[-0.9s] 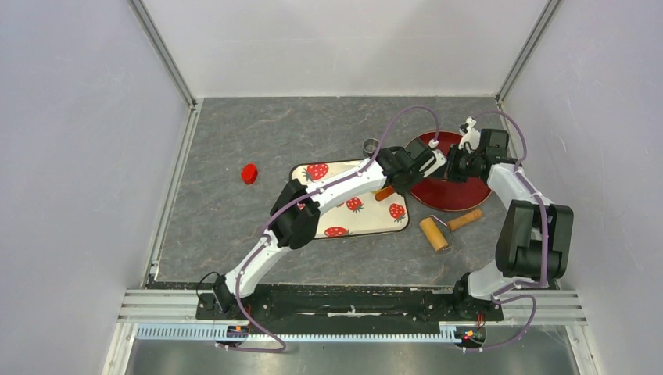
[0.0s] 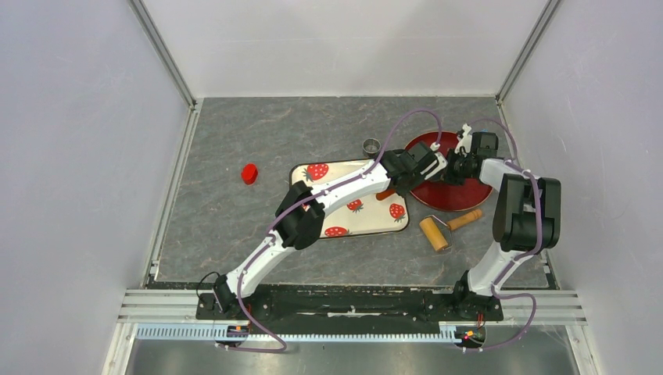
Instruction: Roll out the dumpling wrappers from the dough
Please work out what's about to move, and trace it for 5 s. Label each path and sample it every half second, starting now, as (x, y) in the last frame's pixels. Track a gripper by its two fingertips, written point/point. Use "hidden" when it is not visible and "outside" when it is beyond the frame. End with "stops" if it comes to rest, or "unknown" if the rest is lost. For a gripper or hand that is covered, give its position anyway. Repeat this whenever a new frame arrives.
metal scraper with wooden handle: (409, 181) (408, 180) (402, 180) (373, 173) (323, 179) (295, 195) (272, 199) stops
robot's left gripper: (400, 185)/(402, 188) (400, 183)/(402, 187) (390, 186)/(393, 189) (374, 174)/(377, 177) (313, 190)/(317, 191) (285, 201)/(290, 201) (268, 208)/(272, 207) (263, 211)/(278, 205) (267, 199)/(283, 191) (262, 185)/(278, 183) (245, 184)/(266, 182)
robot's right gripper: (432, 179)/(432, 179) (434, 177)/(434, 177) (434, 177)/(434, 177) (431, 170)/(434, 171) (425, 173)/(442, 178) (420, 182)/(441, 189) (418, 187)/(439, 194) (418, 186)/(439, 193) (418, 187)/(438, 193) (430, 180)/(456, 183) (443, 184)/(471, 187)

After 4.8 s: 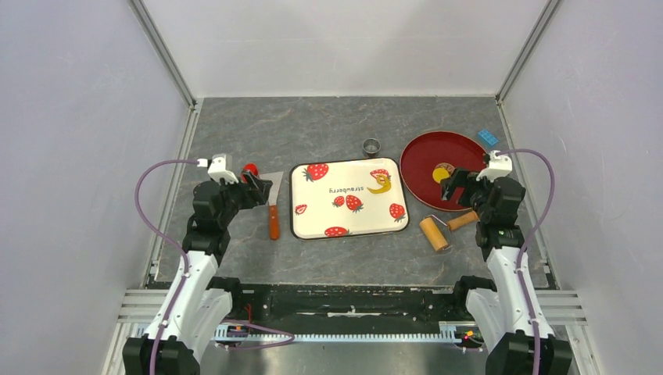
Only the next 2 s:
robot's left gripper: (250, 184)/(269, 181) (241, 193)/(262, 190) (239, 189)/(260, 187) (244, 182)/(265, 183) (239, 175)/(261, 175)
robot's right gripper: (442, 180)/(471, 182) (439, 202)/(467, 204) (452, 184)/(482, 188) (450, 182)/(480, 185) (437, 180)/(468, 176)

